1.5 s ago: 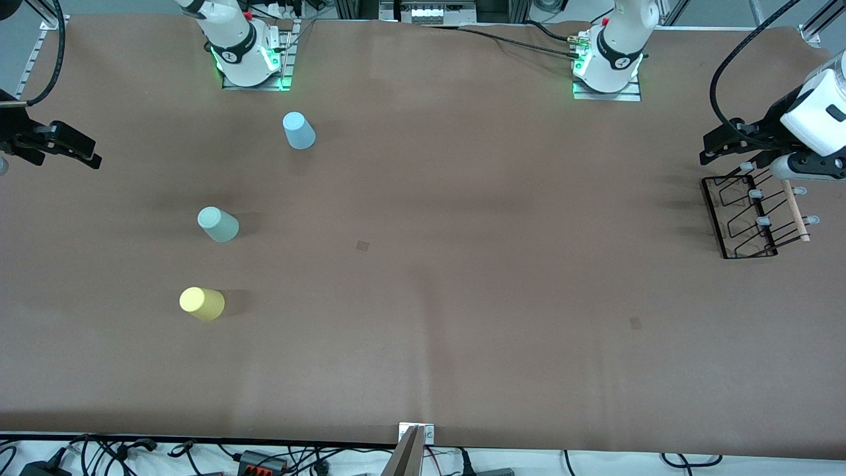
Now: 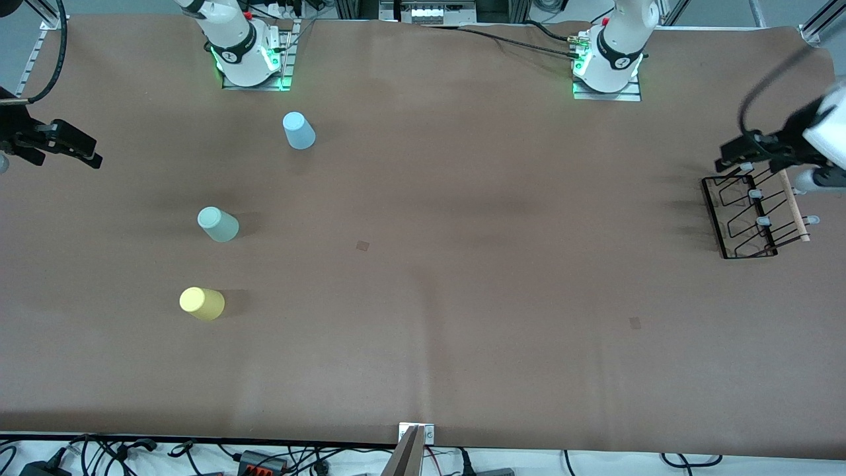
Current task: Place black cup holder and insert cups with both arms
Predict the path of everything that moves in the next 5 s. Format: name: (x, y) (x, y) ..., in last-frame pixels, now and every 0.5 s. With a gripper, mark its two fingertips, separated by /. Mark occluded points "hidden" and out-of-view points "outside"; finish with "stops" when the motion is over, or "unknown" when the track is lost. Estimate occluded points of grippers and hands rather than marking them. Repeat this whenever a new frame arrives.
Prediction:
black wire cup holder with wooden handle: (757, 206) (757, 206) (757, 206) (757, 206) (757, 206) (757, 206) (757, 206) (752, 204) (711, 219) (584, 213) (502, 209)
pale green cup: (218, 223) (218, 223) (218, 223) (218, 223) (218, 223) (218, 223) (218, 223) (218, 223) (215, 229) (202, 239) (221, 246)
robot's left gripper: (720, 169)/(770, 169) (781, 206)/(829, 205) (774, 207)/(817, 207) (779, 188)/(818, 188) (771, 181)/(796, 181) (774, 182)/(791, 182) (778, 181)/(789, 180) (775, 180)/(782, 180) (737, 194)/(744, 195) (603, 186)/(610, 187) (500, 183)/(507, 184)
robot's right gripper: (45, 161)/(97, 164) (50, 165)/(102, 167) (94, 194)/(140, 196) (151, 225)/(190, 225) (186, 230)/(222, 230) (194, 221)/(228, 222) (191, 218)/(224, 220) (193, 219)/(225, 220) (198, 222)/(222, 223) (181, 231)/(207, 231) (202, 240)/(230, 238)

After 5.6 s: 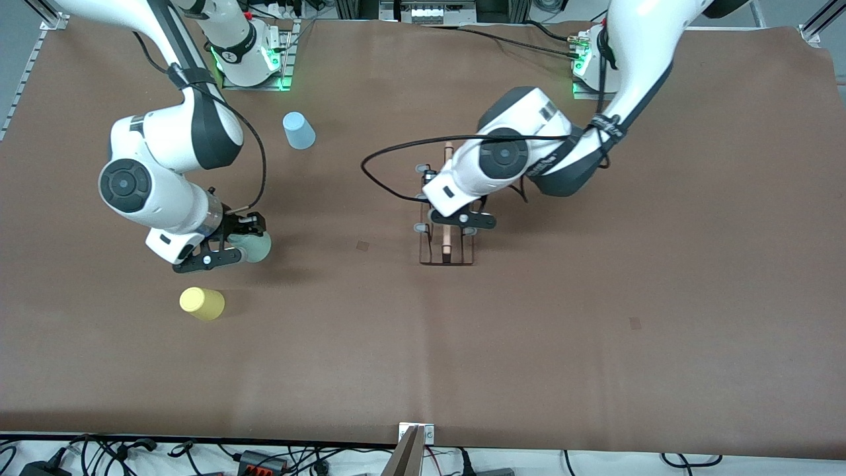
pale green cup: (250, 245) (252, 244) (255, 243) (264, 241) (275, 234) (309, 211) (372, 175) (396, 170) (412, 171) (417, 172) (419, 176)
robot's left gripper: (444, 186)/(450, 187) (434, 186)/(441, 187) (433, 190)/(440, 190) (431, 189)/(439, 190) (463, 201)/(481, 200) (588, 206)/(611, 204) (693, 192)/(741, 187) (689, 186)/(741, 182) (697, 186)/(752, 178) (719, 176)/(774, 171) (713, 171)/(766, 167)
robot's right gripper: (230, 238)/(257, 233) (234, 240)/(261, 235) (233, 237)/(261, 232) (243, 235)/(271, 229) (246, 235)/(273, 229) (285, 213)/(314, 207) (355, 172)/(382, 164) (382, 173)/(408, 166) (389, 171)/(415, 164) (394, 169)/(420, 162) (399, 174)/(424, 167)

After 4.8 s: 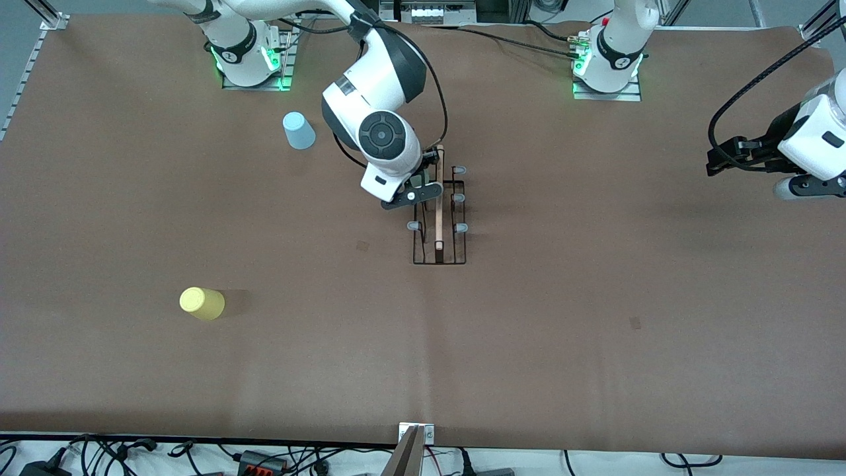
yellow cup: (202, 303) (202, 303) (202, 303) (202, 303) (202, 303) (202, 303) (202, 303) (202, 303) (206, 296) (255, 282) (355, 249)
robot's right gripper: (397, 172)/(422, 165) (398, 176)/(431, 168) (373, 183)/(414, 181) (249, 241)/(290, 254) (170, 286)/(207, 298) (166, 308)/(204, 314) (175, 307)/(212, 310) (177, 307)/(212, 307) (184, 301)/(209, 301) (233, 289)/(260, 287) (339, 248)/(367, 247)

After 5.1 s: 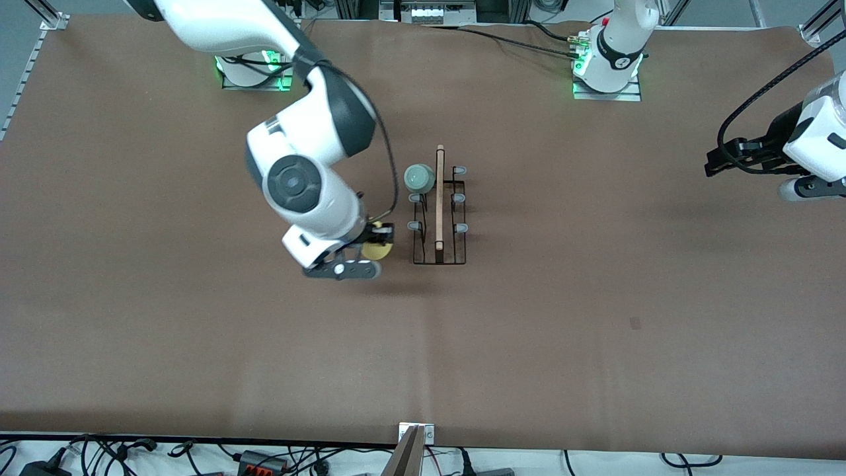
yellow cup: (373, 243) (418, 230) stops
robot's right gripper: (353, 242)/(381, 242) (399, 225)/(426, 227) (399, 228)/(426, 230) (398, 229)/(424, 232) (393, 230)/(420, 232) (390, 230)/(426, 234) (361, 239)/(402, 247) (248, 261)/(294, 269) (105, 265)/(153, 277) (13, 221)/(69, 227) (15, 212)/(72, 216)

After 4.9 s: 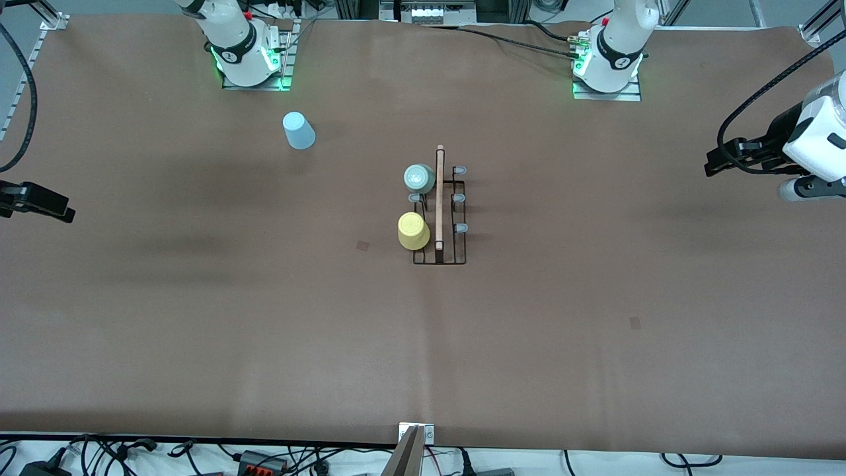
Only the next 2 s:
robot's right gripper: (13, 212)/(70, 217) (27, 202)/(82, 207) (44, 181)/(95, 185) (46, 184)/(97, 188) (52, 184)/(104, 187)

